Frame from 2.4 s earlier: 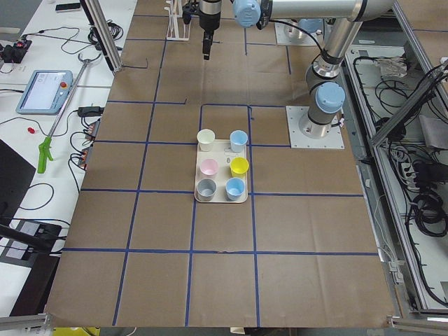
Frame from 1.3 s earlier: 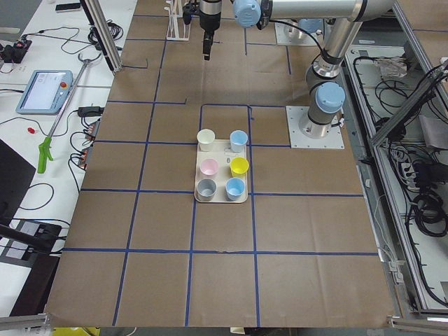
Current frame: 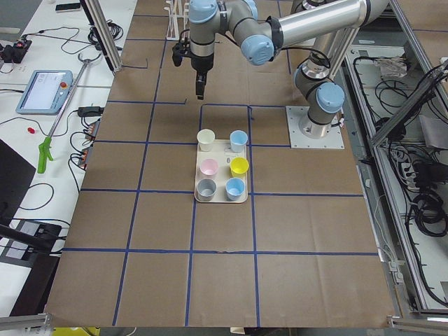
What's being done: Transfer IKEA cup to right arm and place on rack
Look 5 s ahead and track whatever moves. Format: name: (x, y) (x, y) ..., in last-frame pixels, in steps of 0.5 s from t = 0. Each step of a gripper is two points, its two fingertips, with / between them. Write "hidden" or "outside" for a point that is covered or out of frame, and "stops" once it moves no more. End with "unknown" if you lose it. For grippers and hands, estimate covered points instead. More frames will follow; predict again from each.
cream cup: (206, 140) (206, 140) (206, 140) (206, 140) (206, 140) (206, 140) (204, 138) (200, 134) (192, 117) (183, 99) (177, 80)
robot's left gripper: (201, 100)/(204, 83) (199, 114)/(202, 97) (200, 127)/(203, 111) (205, 135)/(208, 119) (209, 140)/(210, 124) (209, 140)/(210, 127) (208, 135)/(208, 134) (202, 128)/(202, 128) (195, 106)/(195, 106) (187, 89)/(187, 89) (175, 73)/(175, 73)

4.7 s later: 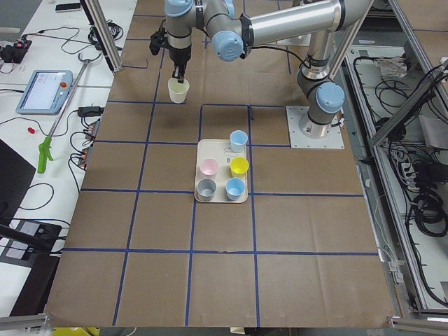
cream cup: (178, 90) (176, 71) (173, 51) (176, 41) (182, 35) (187, 30) stops
robot's left gripper: (182, 83)/(182, 83) (171, 64)/(171, 64) (176, 45)/(176, 45) (190, 34)/(190, 33) (194, 27)/(195, 27) stops
robot's right gripper: outside outside outside/(189, 5) outside/(196, 16) (190, 8)/(199, 24) (186, 7)/(195, 23) (186, 7)/(194, 24) (187, 11)/(195, 28) (185, 14)/(194, 31) (184, 16)/(192, 32) (182, 18)/(191, 34)

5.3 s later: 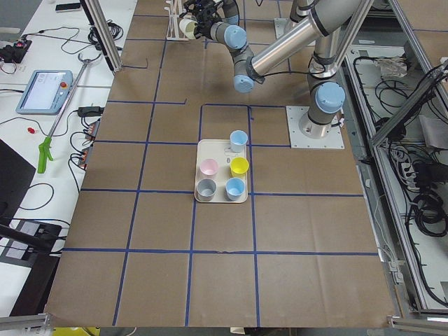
cream cup: (188, 29) (188, 29) (188, 29) (188, 28) (188, 28) (187, 27) (187, 25) (184, 21) (176, 11) (171, 5) hidden
robot's left gripper: (196, 25)/(197, 25) (196, 25)/(196, 25) (196, 25)/(196, 25) (196, 24)/(196, 24) (196, 24)/(196, 24) (193, 24)/(196, 21) (189, 25)/(199, 17) (183, 30)/(197, 18) (175, 43)/(188, 28) (164, 57)/(172, 40) (169, 58)/(172, 42)
robot's right gripper: (181, 18)/(190, 35) (180, 22)/(189, 38) (180, 22)/(188, 38) (180, 21)/(188, 37) (180, 23)/(187, 36) (180, 23)/(187, 35) (180, 23)/(187, 35) (175, 17)/(181, 29) (166, 1)/(170, 14) outside outside

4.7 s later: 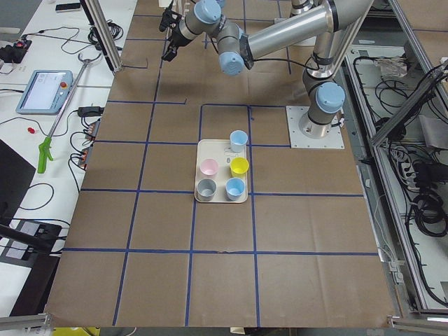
cream cup: hidden hidden hidden hidden (163, 1) (165, 5) (166, 10) (167, 14) stops
robot's left gripper: (164, 59)/(169, 42) (180, 58)/(181, 43) (203, 58)/(202, 43) (211, 62)/(210, 47) (226, 86)/(224, 71) (243, 109)/(240, 93) (247, 121)/(244, 104) (243, 129)/(242, 113) (242, 138)/(241, 122) (241, 142)/(240, 126) (241, 142)/(240, 128)
robot's right gripper: outside outside outside outside outside (160, 1)/outside (161, 3)/outside (161, 3)/outside outside outside outside

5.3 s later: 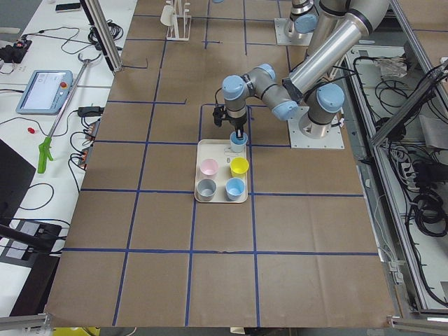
light blue cup: (239, 141) (236, 137) (229, 129) (211, 113) (192, 97) (173, 76) (164, 54) (165, 41) (168, 36) (170, 34) (172, 32)
robot's left gripper: (241, 140)/(241, 133) (239, 135)/(239, 135) (233, 119)/(233, 118) (223, 97)/(223, 97) (194, 88)/(194, 88) (174, 69)/(174, 69) (169, 49)/(169, 48) (174, 38)/(174, 38) (177, 31)/(178, 31) (180, 29)/(180, 28) (180, 28)/(181, 28)
robot's right gripper: outside outside outside/(165, 3) outside/(168, 5) outside/(168, 8) outside/(171, 15) (165, 0)/(172, 17) (166, 3)/(173, 20) (168, 7)/(175, 24) (169, 11)/(176, 28) (168, 15)/(176, 31)

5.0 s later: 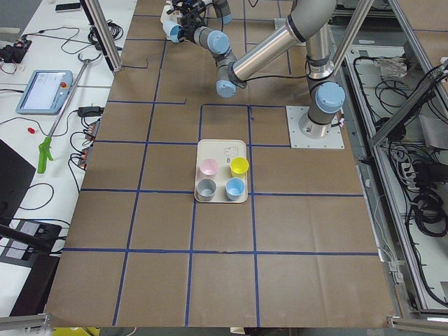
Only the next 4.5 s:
robot's right gripper: (168, 15)/(176, 31) (166, 18)/(174, 34) (165, 19)/(174, 35) (163, 20)/(172, 36) (163, 21)/(171, 37) (164, 22)/(172, 39) (165, 24)/(173, 40) stops

